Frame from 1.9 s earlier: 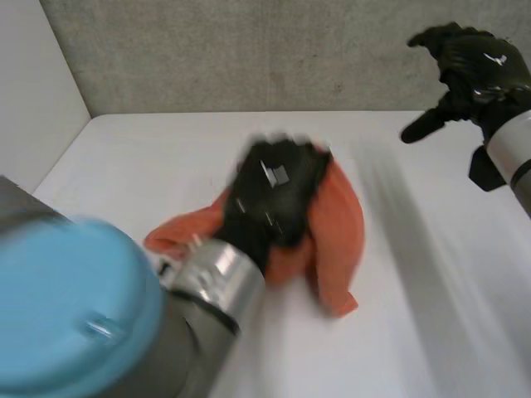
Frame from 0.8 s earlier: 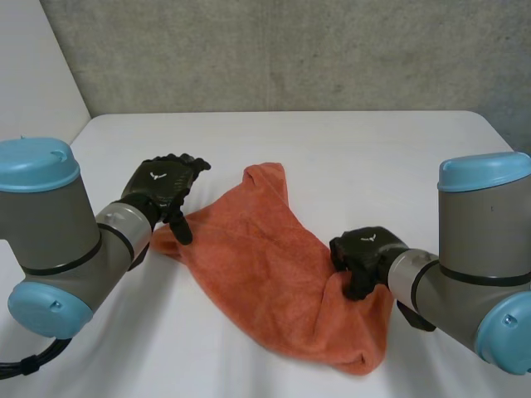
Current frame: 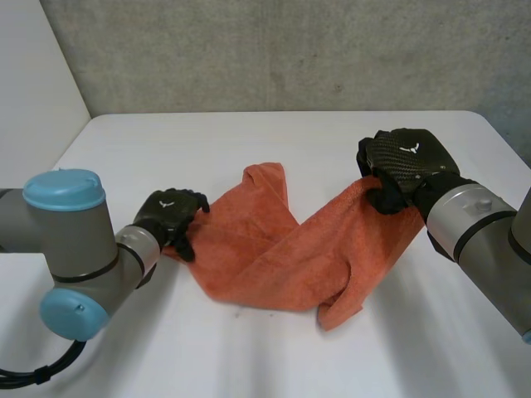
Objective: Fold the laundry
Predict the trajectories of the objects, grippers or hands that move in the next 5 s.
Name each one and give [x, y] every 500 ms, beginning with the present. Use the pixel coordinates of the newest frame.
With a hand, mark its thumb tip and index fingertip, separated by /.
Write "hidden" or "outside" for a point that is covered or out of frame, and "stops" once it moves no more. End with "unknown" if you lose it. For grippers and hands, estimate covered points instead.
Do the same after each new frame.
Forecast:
orange towel: [290, 247] [303, 228] [287, 228] [276, 232] [272, 239] [272, 239] [272, 239] [272, 239] [267, 240] [277, 232] [304, 217]
left robot hand: [190, 258]/[207, 210] [163, 222]/[173, 204] [170, 215]/[180, 196] [175, 210]/[189, 168] [167, 220]/[185, 145] [158, 233]/[177, 157] [158, 238]/[178, 163] [159, 240]/[179, 164] [161, 244]/[181, 169] [169, 257]/[188, 183] [176, 271]/[194, 197]
right robot hand: [369, 197]/[365, 174] [404, 170]/[402, 148] [410, 155]/[407, 135] [407, 154]/[402, 115] [365, 231]/[354, 162] [335, 287]/[324, 230] [334, 281]/[328, 245] [335, 285]/[328, 248] [354, 257]/[348, 226] [396, 170]/[391, 150] [417, 110]/[412, 93]

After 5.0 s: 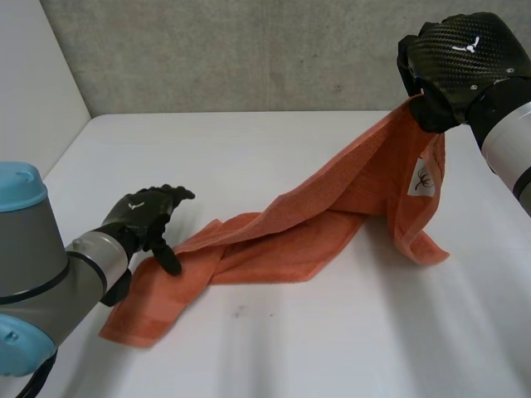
orange towel: [304, 217] [292, 209] [259, 190] [226, 170] [204, 164] [165, 175] [146, 187] [203, 170] [285, 196] [278, 138] [279, 138]
left robot hand: [176, 271]/[194, 197] [170, 251]/[179, 220] [150, 216]/[158, 188] [129, 180]/[138, 156] [117, 163]/[127, 138] [109, 89]/[127, 55] [99, 90]/[118, 53] [73, 108]/[89, 72] [112, 167]/[126, 143] [118, 134]/[128, 109] [126, 156]/[135, 130]
right robot hand: [417, 110]/[412, 93] [423, 116]/[419, 98] [425, 130]/[421, 109] [428, 144]/[422, 121] [371, 212]/[359, 153] [267, 235]/[263, 161] [255, 232]/[251, 183] [365, 132]/[363, 104] [421, 167]/[406, 144] [408, 142]/[396, 119] [396, 173]/[390, 143]

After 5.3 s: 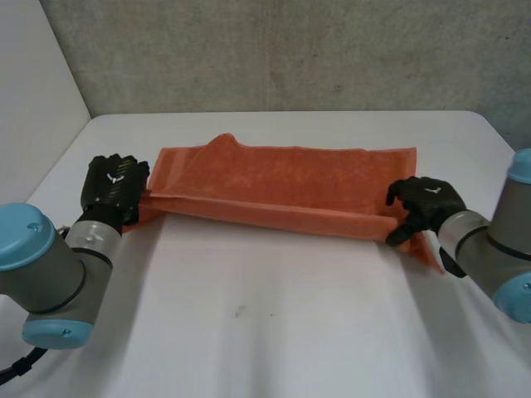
orange towel: [286, 191] [286, 201] [288, 197] [290, 194] [292, 202] [293, 212] [294, 223] [295, 225] [298, 225] [304, 225] [353, 232]
left robot hand: [133, 218]/[143, 192] [134, 222]/[145, 196] [129, 234]/[140, 210] [125, 245]/[134, 224] [130, 229]/[142, 204] [137, 207]/[153, 175] [145, 185]/[165, 146] [151, 216]/[165, 150] [154, 237]/[163, 159] [154, 243]/[163, 166] [154, 246]/[163, 167]
right robot hand: [390, 241]/[389, 203] [417, 257]/[417, 241] [436, 239]/[436, 224] [456, 220]/[455, 207] [452, 204]/[447, 185] [442, 190]/[432, 163] [432, 175]/[417, 140] [452, 224]/[439, 190] [475, 247]/[465, 220] [495, 242]/[489, 225] [505, 190]/[500, 173]

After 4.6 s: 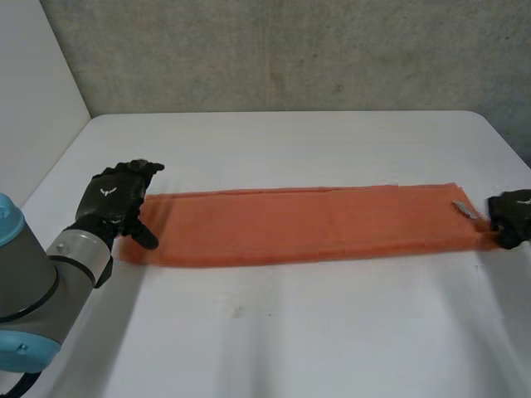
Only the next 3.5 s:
orange towel: [305, 225] [365, 234] [307, 232] [306, 233] [305, 234] [292, 234] [279, 234] [265, 235]
left robot hand: [154, 245]/[163, 167] [154, 246]/[163, 167] [153, 247]/[161, 169] [190, 247]/[200, 173] [227, 246]/[240, 177] [223, 250]/[237, 178] [220, 253]/[235, 179] [217, 256]/[232, 180]
right robot hand: [499, 241]/[494, 226] [507, 177]/[501, 159] [236, 268]/[211, 245] [316, 260]/[300, 240] [395, 253]/[389, 235] [368, 243]/[358, 210] [341, 233]/[328, 185] [314, 223]/[297, 160]

